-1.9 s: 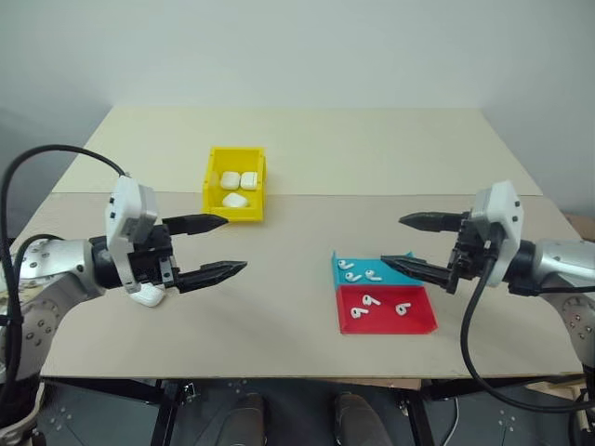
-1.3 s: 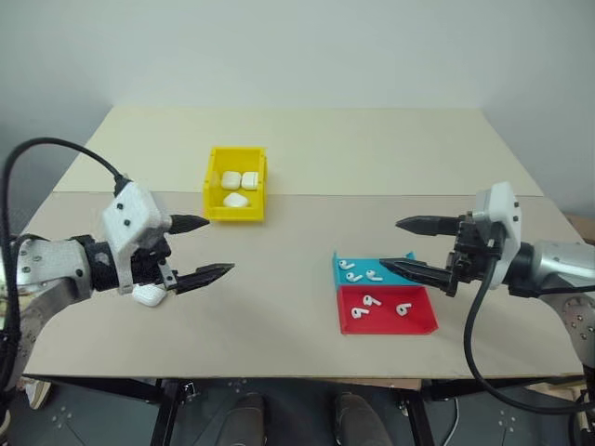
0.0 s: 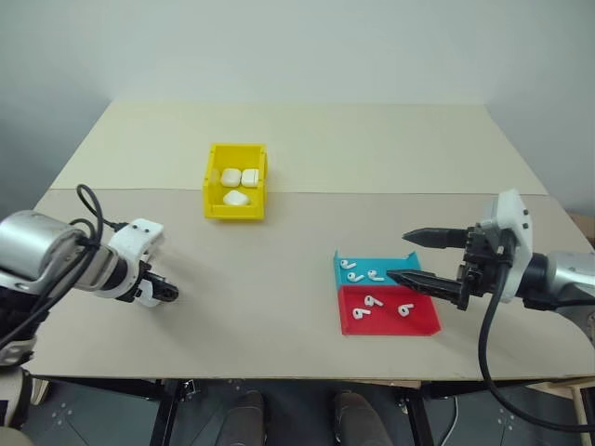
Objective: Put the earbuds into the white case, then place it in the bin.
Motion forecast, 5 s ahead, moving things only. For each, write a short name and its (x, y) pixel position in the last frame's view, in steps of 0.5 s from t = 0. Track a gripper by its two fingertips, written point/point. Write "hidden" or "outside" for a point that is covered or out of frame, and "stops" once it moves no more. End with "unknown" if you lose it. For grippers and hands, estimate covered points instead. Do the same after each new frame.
white earbud case: (150, 291) (150, 291) (152, 289) (159, 286) (164, 243) (240, 172) (342, 221) (339, 243) (337, 251) (336, 250) (334, 244)
white earbud: (403, 308) (403, 308) (403, 308) (403, 308) (403, 308) (403, 308) (403, 308) (403, 308) hidden hidden (399, 294)
left gripper: (155, 272)/(178, 295) (154, 275)/(176, 298) (152, 281)/(173, 304) (155, 280)/(173, 303) (161, 240)/(182, 259) (238, 173)/(262, 189) (341, 214)/(360, 256) (339, 234)/(358, 277) (337, 241)/(357, 286) (336, 240)/(356, 285) (333, 234)/(354, 278)
right gripper: (402, 237)/(386, 273) (403, 237)/(386, 274) (402, 236)/(385, 274) (402, 238)/(384, 276) (401, 238)/(382, 276) (394, 248)/(380, 286) (400, 289)/(400, 319) (396, 291)/(406, 317) (395, 293)/(410, 314) (399, 299)/(409, 310) (398, 294)/(401, 302)

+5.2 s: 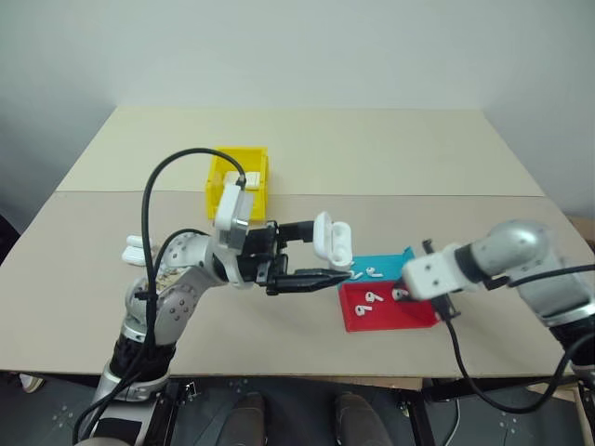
white earbud case: (333, 241) (340, 218) (344, 223) (341, 223) (336, 219) (324, 210) (322, 209) (321, 211) (320, 212) (318, 211) (321, 207)
white earbud: (399, 294) (407, 190) (353, 197) (350, 204) (343, 209) (329, 199) (326, 198) (325, 200) (324, 201) (323, 200) (326, 196)
white earbud: (373, 276) (373, 276) (373, 276) (373, 276) (373, 276) (373, 276) (373, 276) (373, 275) (373, 273) (375, 253) (375, 219)
left gripper: (332, 230)/(352, 274) (338, 210)/(357, 252) (342, 216)/(360, 257) (340, 215)/(358, 257) (334, 213)/(352, 252) (323, 205)/(343, 241) (321, 203)/(342, 240) (320, 205)/(342, 241) (319, 207)/(341, 243) (317, 205)/(339, 242) (320, 202)/(341, 239)
right gripper: (395, 289)/(397, 297) (408, 180)/(402, 192) (353, 187)/(345, 200) (351, 195)/(343, 212) (357, 194)/(348, 230) (381, 180)/(375, 215) (371, 243)/(374, 262) (371, 254)/(374, 269) (370, 265)/(374, 276) (373, 249)/(373, 257) (373, 212)/(370, 222)

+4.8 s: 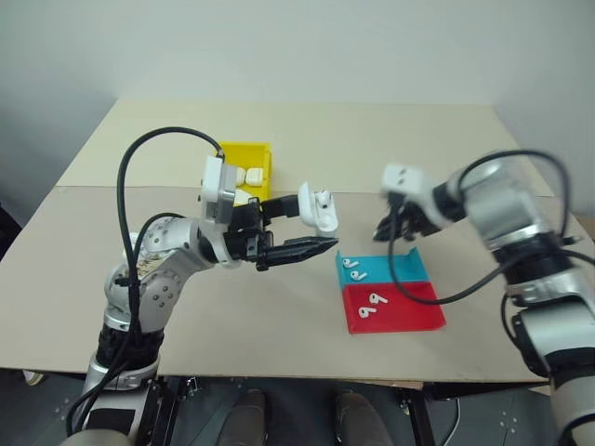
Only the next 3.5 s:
white earbud case: (318, 209) (325, 204) (326, 204) (327, 208) (332, 211) (338, 214) (348, 220) (314, 174)
white earbud: (323, 198) (331, 193) (332, 193) (332, 197) (337, 201) (342, 205) hidden hidden
white earbud: (377, 233) (370, 197) (348, 198) (332, 208) (339, 214) (347, 220) hidden hidden
left gripper: (317, 203)/(338, 241) (324, 199)/(344, 236) (325, 199)/(344, 237) (327, 202)/(346, 239) (332, 204)/(349, 239) (337, 206)/(352, 240) (345, 212)/(359, 243) (305, 168)/(329, 189)
right gripper: (377, 230)/(374, 239) (367, 185)/(365, 197) (347, 185)/(343, 198) (333, 193)/(327, 206) (346, 193)/(343, 202) (360, 193)/(358, 198) (335, 212)/(334, 217) (356, 181)/(354, 185)

